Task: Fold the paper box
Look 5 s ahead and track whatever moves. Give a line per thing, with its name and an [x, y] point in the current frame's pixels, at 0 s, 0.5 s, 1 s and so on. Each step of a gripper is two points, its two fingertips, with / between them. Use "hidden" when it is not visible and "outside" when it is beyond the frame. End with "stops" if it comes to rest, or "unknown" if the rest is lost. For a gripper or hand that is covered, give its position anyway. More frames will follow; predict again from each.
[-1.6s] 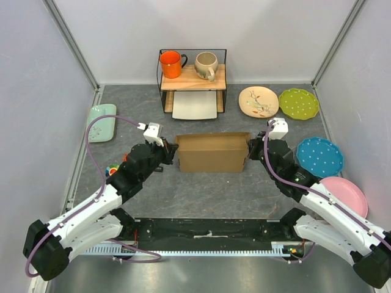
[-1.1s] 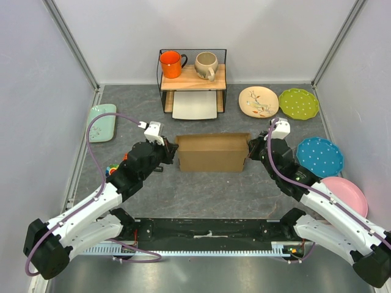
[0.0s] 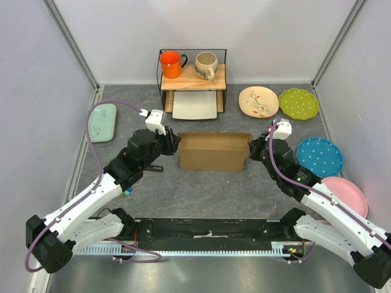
robot's right gripper: [250, 142]/[250, 142] [250, 142]/[250, 142] [249, 148]/[258, 149] [249, 140]/[260, 141] [254, 141]/[254, 141] [252, 142]/[252, 142] [251, 148]/[254, 149] [251, 149]/[256, 150] [251, 149]/[257, 149] [249, 147]/[261, 148] [249, 145]/[262, 145]

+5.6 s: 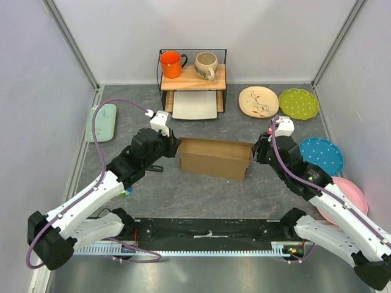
brown cardboard box: [214, 158] [216, 159] [217, 159] [217, 153] [217, 153] [216, 153] [215, 152] [209, 151] [201, 149] stops
robot's left gripper: [178, 140]/[179, 140] [178, 140]/[180, 141] [180, 141]/[181, 141] [180, 143]/[181, 143] [177, 140]/[182, 142] [176, 137]/[182, 139] [180, 133]/[181, 134] [173, 137]/[173, 137] [162, 138]/[162, 138] stops
robot's right gripper: [253, 146]/[260, 146] [252, 150]/[256, 150] [253, 150]/[253, 150] [251, 149]/[251, 149] [251, 149]/[251, 149] [250, 149]/[250, 149] [249, 149]/[249, 149] [243, 143]/[243, 143] [233, 136]/[234, 136] [235, 141]/[244, 141] [234, 139]/[246, 138]

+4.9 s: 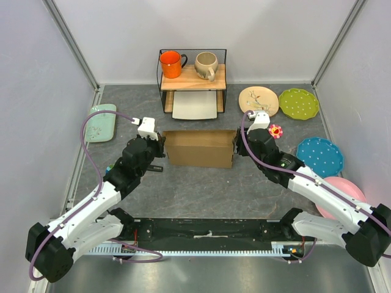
robot's right gripper: [234, 139]/[245, 139] [234, 137]/[246, 136] [235, 136]/[238, 136] [237, 136]/[237, 136] [237, 139]/[237, 139] [237, 138]/[237, 138] [236, 144]/[242, 144] [236, 143]/[236, 143] [231, 138]/[237, 138] [235, 141]/[238, 141] [235, 144]/[235, 144]

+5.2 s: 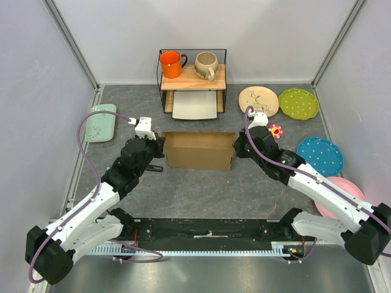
robot's left gripper: [164, 138]/[164, 138] [164, 138]/[164, 138] [165, 138]/[165, 138] [166, 138]/[166, 138] [166, 138]/[166, 138] [167, 138]/[167, 138] [167, 137]/[167, 137] [167, 138]/[167, 138] [165, 136]/[168, 136] [167, 131]/[171, 132] [171, 134]/[171, 134]
robot's right gripper: [233, 144]/[233, 144] [236, 142]/[236, 142] [238, 142]/[238, 142] [238, 140]/[246, 139] [239, 137]/[240, 137] [239, 139]/[239, 139] [238, 141]/[238, 141] [239, 140]/[239, 140] stops

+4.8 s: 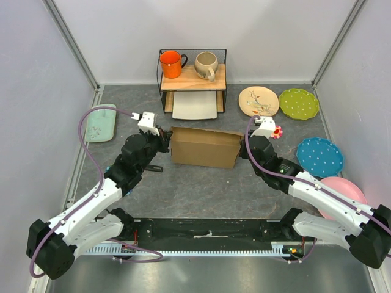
robot's left gripper: [171, 131]/[171, 131] [171, 140]/[171, 140] [171, 141]/[171, 141] [170, 140]/[170, 140] [171, 139]/[171, 139] [171, 139]/[171, 139] [171, 139]/[171, 139] [172, 138]/[172, 138] [172, 138]/[172, 138] [168, 138]/[172, 138] [168, 135]/[171, 135]
robot's right gripper: [242, 142]/[242, 142] [241, 142]/[241, 142] [239, 148]/[253, 148] [238, 145]/[251, 144] [239, 140]/[248, 139] [238, 136]/[245, 135] [240, 134]/[242, 134] stops

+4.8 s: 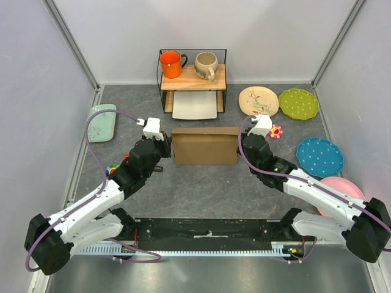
robot's left gripper: [167, 136]/[170, 137] [170, 134]/[171, 134] [172, 133]/[172, 133] [173, 137]/[173, 137] [174, 136]/[174, 136] [173, 135]/[173, 135] [173, 137]/[174, 137] [168, 142]/[170, 143] [179, 127]/[179, 127] [182, 137]/[182, 137] [182, 137]/[182, 137]
robot's right gripper: [242, 137]/[242, 137] [242, 137]/[242, 137] [242, 137]/[242, 137] [242, 137]/[242, 137] [241, 139]/[249, 140] [247, 133]/[250, 133] [242, 135]/[242, 135] stops

